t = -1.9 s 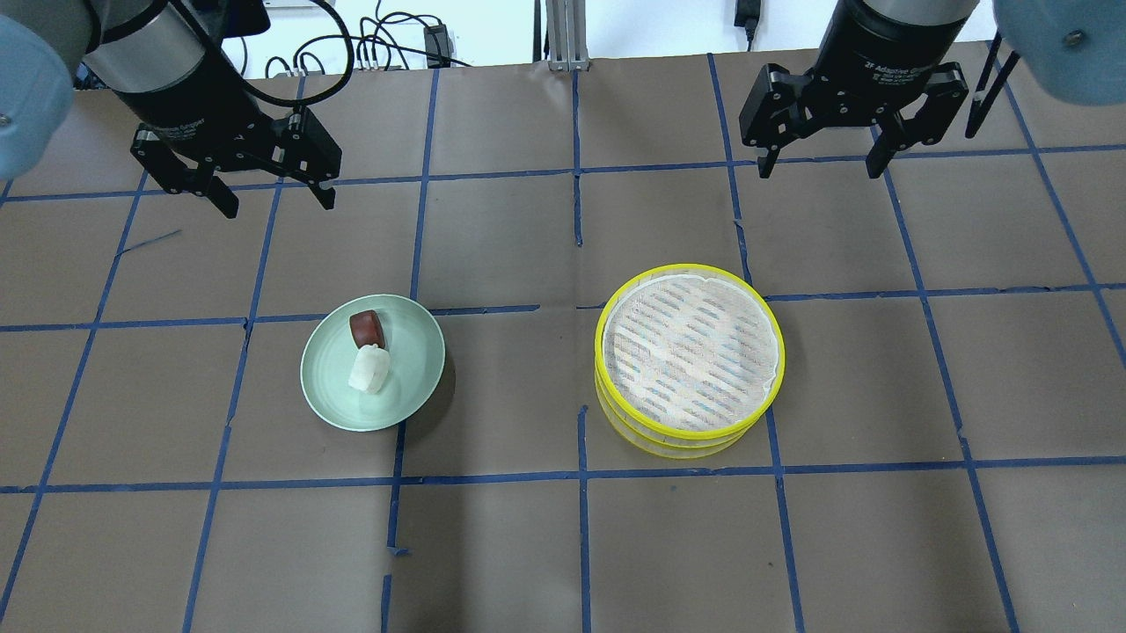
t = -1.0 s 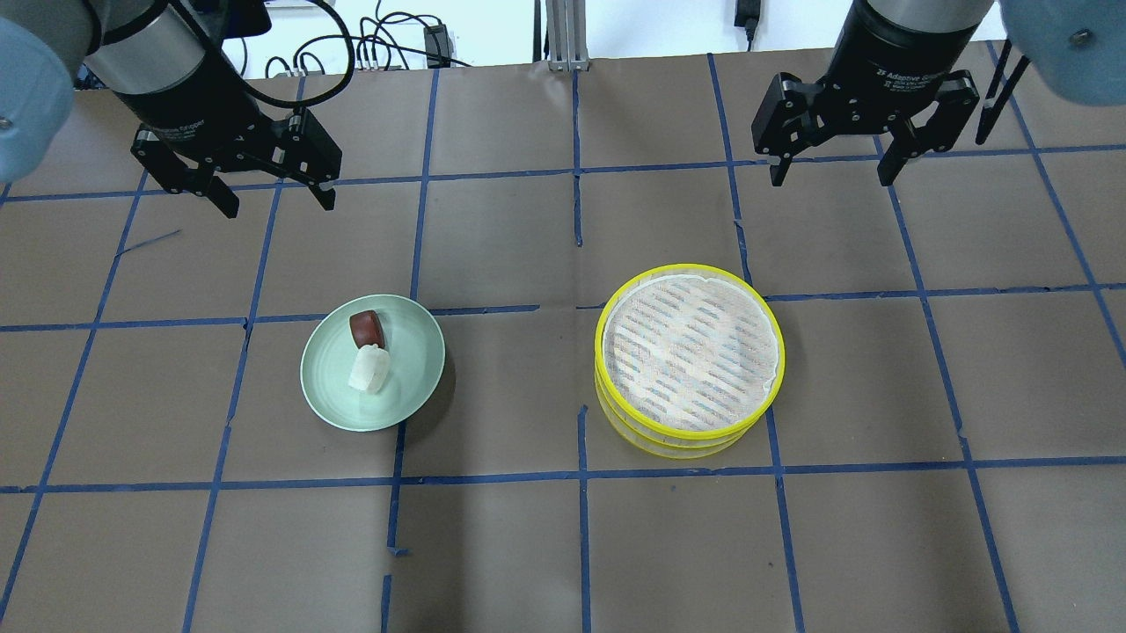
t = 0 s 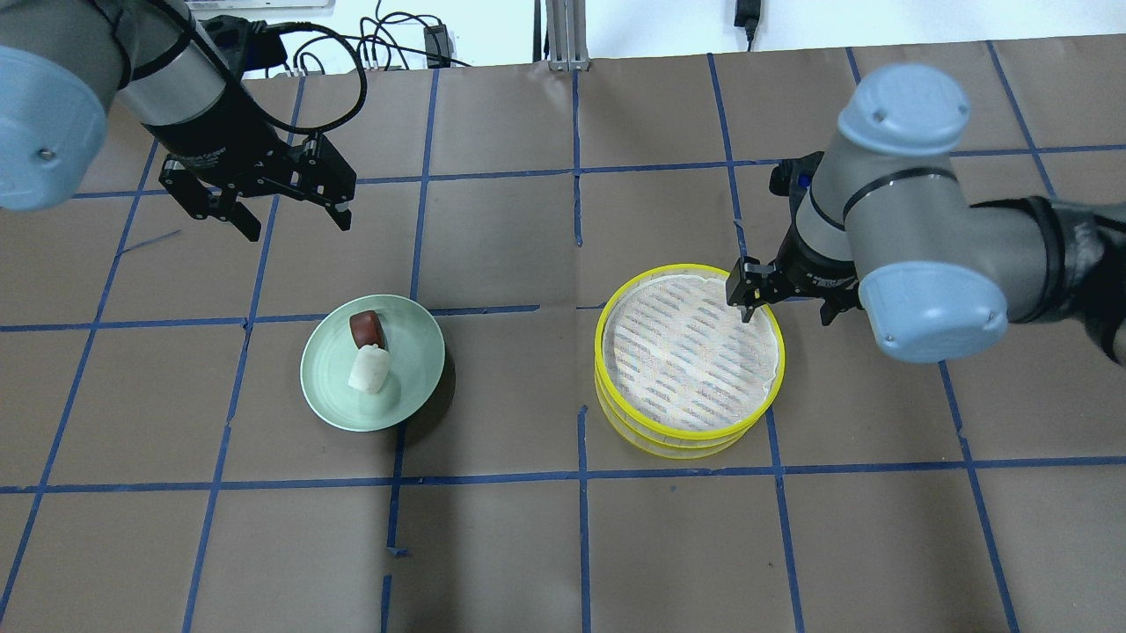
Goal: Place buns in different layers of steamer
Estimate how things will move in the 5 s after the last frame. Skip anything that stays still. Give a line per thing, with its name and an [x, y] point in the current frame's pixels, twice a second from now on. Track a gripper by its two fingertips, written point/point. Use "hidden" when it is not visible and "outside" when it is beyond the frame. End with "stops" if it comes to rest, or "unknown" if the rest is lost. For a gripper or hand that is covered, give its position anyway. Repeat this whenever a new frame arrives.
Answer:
white bun: [369, 369] [369, 369] [369, 369] [369, 369] [376, 372] [378, 357] [393, 305] [484, 280] [602, 284] [657, 303] [664, 306]
yellow steamer layer with cloth liner: [690, 355] [690, 355] [688, 349] [686, 342] [689, 327] [742, 303] [836, 303] [871, 306] [873, 307] [873, 309] [852, 308]
robot's left gripper: [262, 235]/[345, 225] [301, 265]/[372, 256] [334, 316]/[398, 304] [348, 353]/[410, 340] [367, 366]/[407, 358] [384, 351]/[386, 351] [378, 291]/[380, 290] [484, 266]/[485, 265] [615, 269]/[616, 268] [638, 289]/[659, 272] [561, 257]/[626, 233]
robot's right gripper: [748, 312]/[820, 316] [744, 335]/[810, 338] [763, 338]/[785, 339] [769, 337]/[776, 338] [771, 329]/[778, 329] [824, 300]/[831, 301] [929, 301]/[937, 301] [960, 304]/[968, 305] [959, 306]/[967, 306] [959, 307]/[966, 308] [947, 306]/[954, 307]

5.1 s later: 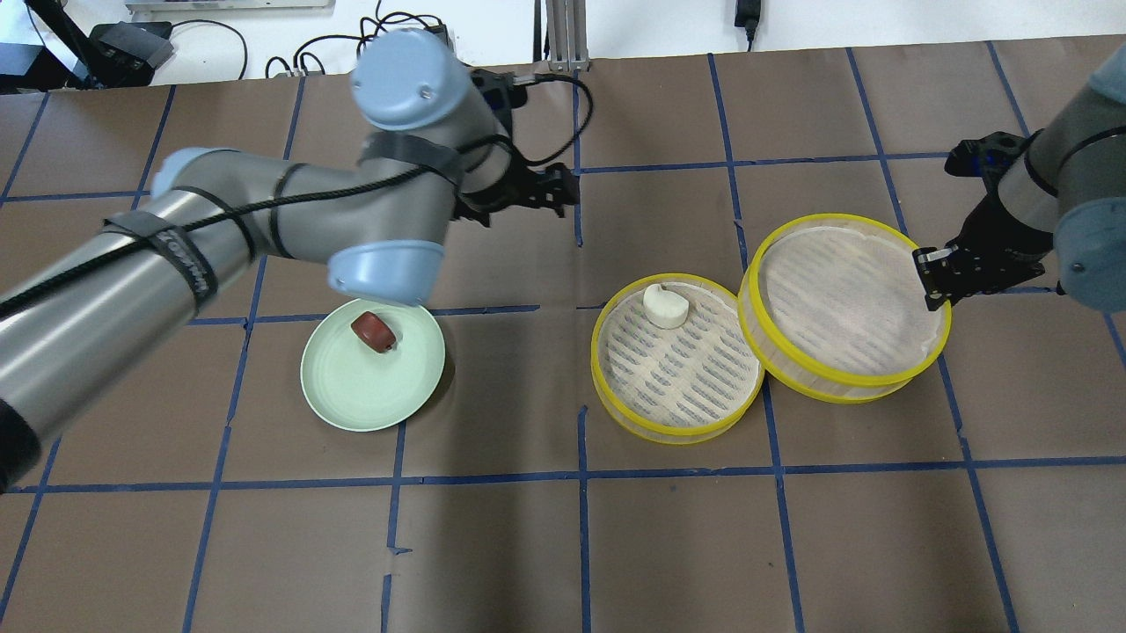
brown bun: [373, 331] [373, 331] [373, 331] [373, 331] [373, 331] [376, 329] [377, 305] [417, 267] [512, 230] [662, 257] [686, 281]
yellow steamer layer with cloth liner: [844, 308] [727, 319] [677, 325] [682, 331] [685, 338] [687, 344] stops
robot's left gripper: [492, 222]/[560, 211] [341, 218]/[402, 210] [346, 295]/[405, 282] [349, 326]/[408, 312] [344, 330]/[403, 316] [362, 335]/[393, 327] [372, 309]/[379, 307] [378, 265]/[383, 263] [506, 230]/[512, 227] [655, 255]/[660, 251] [653, 279]/[698, 246]
robot's right gripper: [929, 304]/[936, 304] [813, 309]/[820, 308] [760, 313]/[767, 313] [766, 317]/[773, 317] [767, 324]/[774, 324] [770, 333]/[777, 332] [769, 337]/[784, 335] [754, 296]/[825, 290] [771, 218]/[862, 212] [781, 201]/[882, 194] [784, 204]/[885, 197]

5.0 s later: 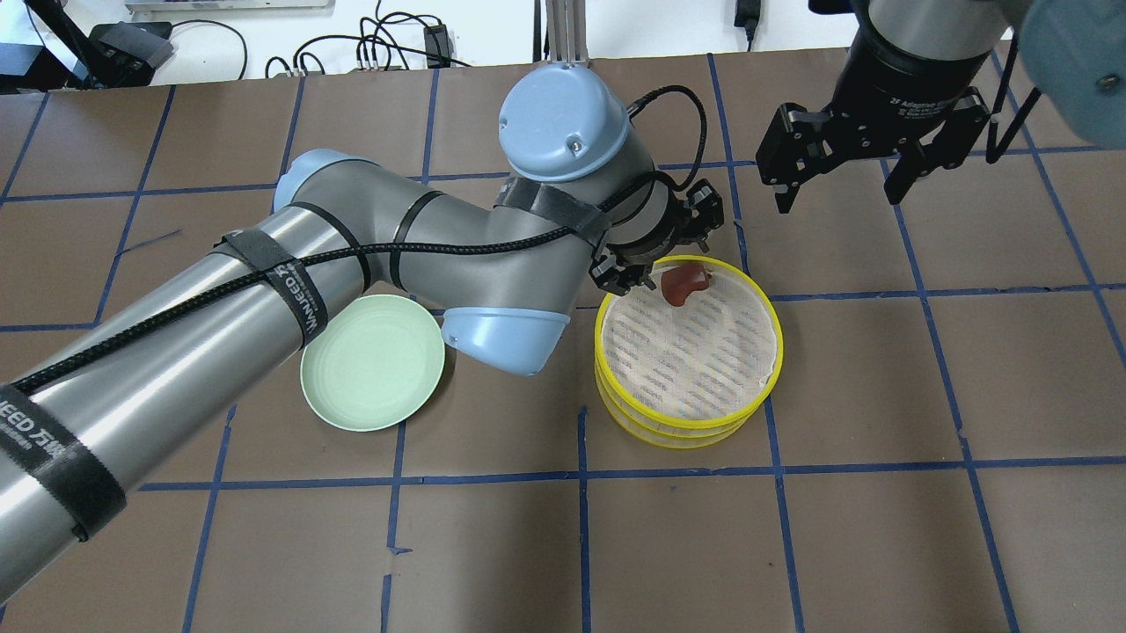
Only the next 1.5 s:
brown bun: [686, 281] [706, 316] stops
robot's left gripper: [653, 279]/[698, 246] [555, 240]/[626, 214] [346, 207]/[417, 190] [219, 226]/[303, 214]

